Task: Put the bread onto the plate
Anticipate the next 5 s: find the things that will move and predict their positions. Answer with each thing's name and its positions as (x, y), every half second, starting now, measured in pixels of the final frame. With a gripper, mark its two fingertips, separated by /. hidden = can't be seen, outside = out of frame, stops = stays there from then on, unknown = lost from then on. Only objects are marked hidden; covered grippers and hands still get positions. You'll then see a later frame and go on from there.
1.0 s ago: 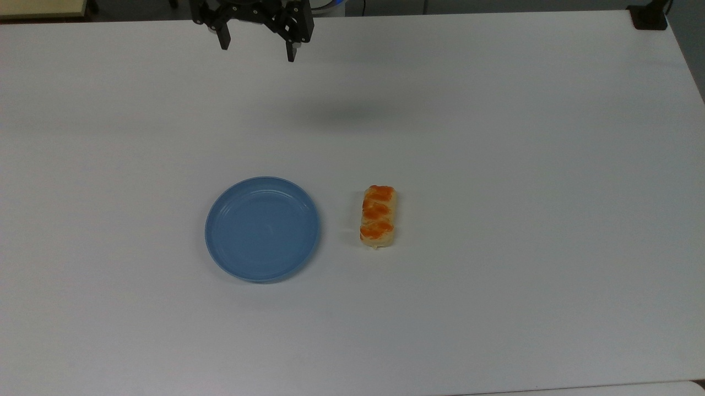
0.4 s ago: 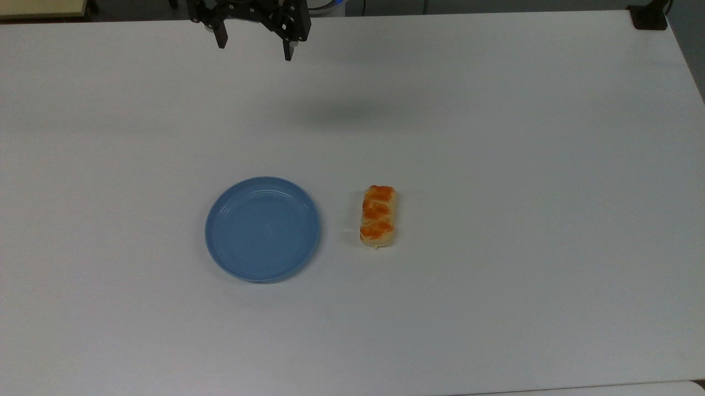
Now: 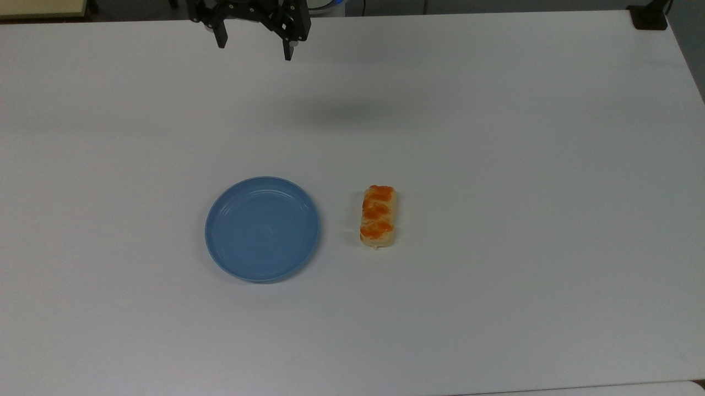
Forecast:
golden bread roll: (378, 217) (378, 217) (378, 217) (378, 217) (378, 217) (377, 217) (378, 220) (358, 219) (301, 223) (264, 235) (269, 238)
gripper: (226, 44)/(285, 55) (226, 44)/(285, 55) (233, 52)/(292, 62) (290, 120)/(347, 127) (353, 187)/(403, 193) (348, 202)/(396, 209) (363, 221)/(394, 229) (365, 221)/(381, 224) (267, 225)/(288, 227) (240, 231)/(288, 237) (236, 174)/(291, 181)

